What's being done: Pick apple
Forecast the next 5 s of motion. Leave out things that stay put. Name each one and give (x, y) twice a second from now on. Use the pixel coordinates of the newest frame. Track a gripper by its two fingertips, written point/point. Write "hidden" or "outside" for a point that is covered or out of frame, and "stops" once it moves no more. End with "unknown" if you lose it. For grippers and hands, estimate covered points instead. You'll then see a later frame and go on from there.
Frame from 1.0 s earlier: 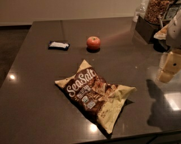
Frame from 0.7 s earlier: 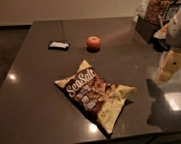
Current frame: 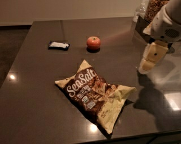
robot gripper: (142, 72)/(144, 32) (128, 64)/(135, 30) (119, 57)/(129, 29) (112, 53)/(125, 29) (107, 51)/(121, 29) (103, 50)/(118, 30) (98, 50)/(112, 31) (94, 50)/(107, 32) (91, 50)/(103, 33) (90, 49)/(98, 36) (89, 45)/(95, 36)

